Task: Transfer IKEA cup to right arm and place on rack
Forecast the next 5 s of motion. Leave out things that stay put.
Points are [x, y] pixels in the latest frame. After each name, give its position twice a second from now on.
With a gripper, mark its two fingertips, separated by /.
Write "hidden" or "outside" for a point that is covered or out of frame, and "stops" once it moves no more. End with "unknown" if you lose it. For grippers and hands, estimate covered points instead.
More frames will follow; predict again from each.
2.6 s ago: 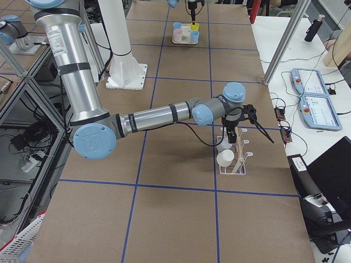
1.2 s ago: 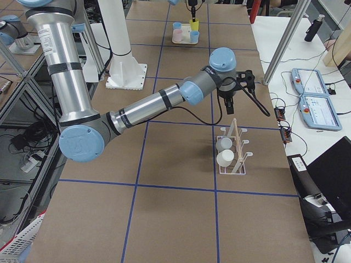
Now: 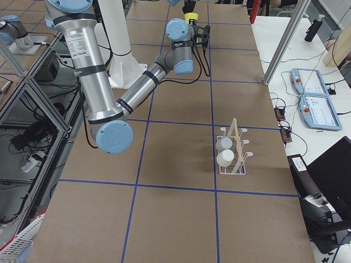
yellow cup: [191, 19] [185, 13] [183, 10] [182, 9] [181, 8] [181, 8] [181, 9] [184, 14] [189, 24] [194, 34] [205, 57]
robot's left gripper: [188, 21]/[189, 20] [179, 19]/[179, 19] [178, 11]/[179, 11] [177, 10]/[178, 10] [177, 11]/[177, 11] [177, 12]/[177, 11] [177, 12]/[177, 12] [174, 15]/[181, 7] [182, 22]/[189, 10] [197, 20]/[202, 14] [206, 12]/[209, 11]
robot's right gripper: [196, 29]/[194, 47] [183, 15]/[183, 34] [182, 5]/[182, 24] [184, 5]/[184, 23] [183, 3]/[183, 21] [183, 3]/[183, 19] [183, 5]/[183, 18] [183, 6]/[183, 19] [186, 13]/[186, 25] [196, 34]/[197, 46] [208, 54]/[209, 66]

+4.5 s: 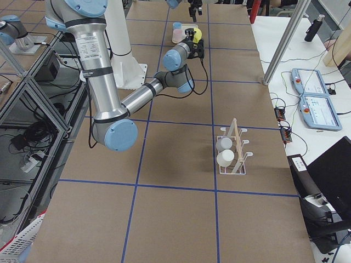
yellow cup: [195, 35] [206, 58] [214, 81] [216, 97] [216, 110] [216, 123] [218, 128] [222, 131] [223, 133] stops
robot's left gripper: [198, 19]/[203, 14] [206, 11]/[209, 12] [199, 9]/[200, 13] [196, 9]/[197, 13] [196, 9]/[197, 13] [196, 9]/[197, 13] [196, 9]/[197, 13] [196, 9]/[197, 13] [196, 9]/[197, 13] [195, 8]/[195, 13] [186, 9]/[185, 14]
robot's right gripper: [196, 36]/[197, 48] [209, 55]/[210, 68] [217, 73]/[219, 85] [213, 99]/[217, 110] [213, 111]/[217, 122] [216, 117]/[220, 127] [219, 120]/[224, 130] [224, 122]/[229, 133] [225, 125]/[230, 136] [225, 120]/[231, 134] [226, 113]/[231, 127]

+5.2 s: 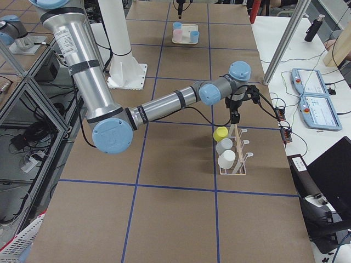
light blue cup: [177, 27] [177, 27] [177, 27] [177, 27] [177, 27] [183, 19] [189, 15] [194, 17] [193, 16] [191, 14] [189, 13]
robot's left gripper: [182, 12]/[181, 18] [178, 19]/[176, 25] [178, 21]/[176, 26] [178, 23]/[177, 27] [177, 25]/[177, 26] [183, 16]/[183, 16] [190, 9]/[190, 9] [191, 15]/[192, 15] [183, 26]/[183, 26] [183, 25]/[183, 25] [185, 19]/[185, 19]
robot's right gripper: [228, 109]/[232, 123] [225, 103]/[229, 118] [213, 103]/[216, 118] [212, 104]/[214, 118] [211, 103]/[214, 118] [211, 102]/[214, 117] [208, 99]/[210, 114] [200, 83]/[200, 99] [194, 61]/[191, 77] [188, 43]/[186, 60] [188, 16]/[186, 34]

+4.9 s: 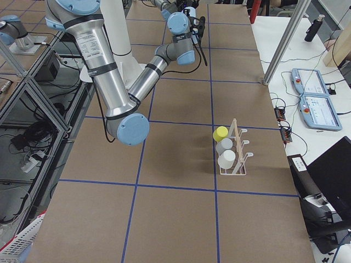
light blue cup: [189, 13] [186, 10] [183, 6] [182, 5] [181, 5] [180, 5] [179, 5] [179, 5] [182, 10] [195, 28] [208, 46]
robot's left gripper: [184, 19]/[185, 19] [186, 14]/[186, 13] [182, 11]/[183, 11] [180, 11]/[180, 11] [179, 10]/[179, 10] [177, 10]/[178, 10] [177, 11]/[177, 10] [177, 12]/[177, 11] [173, 16]/[183, 5] [182, 20]/[190, 7] [192, 21]/[197, 13]
robot's right gripper: [188, 19]/[186, 37] [187, 2]/[185, 20] [191, 0]/[188, 18] outside/[187, 17] [188, 0]/[186, 17] [188, 0]/[186, 18] [188, 1]/[186, 17] [188, 3]/[186, 15] [187, 2]/[186, 14] [190, 9]/[190, 21] [205, 32]/[206, 44]

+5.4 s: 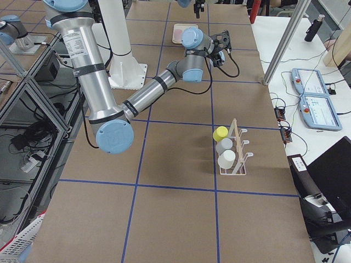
light blue cup: [218, 59] [229, 82] [238, 97] [244, 109] [250, 120] [249, 124] [246, 127] [245, 130] [244, 133] stops
robot's left gripper: [198, 18]/[202, 12] [201, 18]/[204, 13] [204, 15]/[206, 13] [209, 10]/[209, 11] [209, 1]/[208, 5] outside/[206, 4] outside/[205, 5] [200, 5]/[199, 10] [188, 17]/[187, 22] [181, 23]/[180, 29] [180, 26]/[178, 32]
robot's right gripper: [220, 49]/[222, 60] [233, 72]/[236, 82] [243, 90]/[246, 100] [252, 104]/[256, 113] [257, 111]/[260, 120] [256, 116]/[258, 126] [253, 119]/[255, 128] [250, 121]/[253, 130] [249, 117]/[253, 130] [250, 113]/[254, 126] [250, 109]/[254, 122]

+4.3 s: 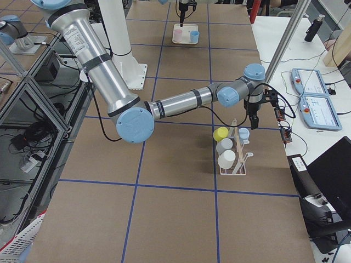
pink cup: [178, 35] [178, 35] [177, 35] [175, 36] [181, 30] [186, 25] hidden hidden hidden hidden [180, 5]
robot's left gripper: [184, 20]/[182, 26] [180, 25]/[179, 31] [179, 27]/[178, 32] [175, 32]/[174, 32] [179, 23]/[179, 23] [185, 21]/[185, 21] [186, 24]/[186, 24] [181, 27]/[181, 27] [183, 22]/[183, 22] [185, 11]/[185, 11] [175, 4]/[175, 4]
robot's right gripper: [249, 115]/[253, 129] [250, 111]/[254, 124] [250, 107]/[254, 120] [249, 102]/[252, 116] [250, 92]/[254, 106] [240, 71]/[241, 86] [220, 52]/[218, 66] [199, 30]/[197, 46] [183, 10]/[183, 27] [178, 6]/[179, 24] [177, 3]/[178, 20]

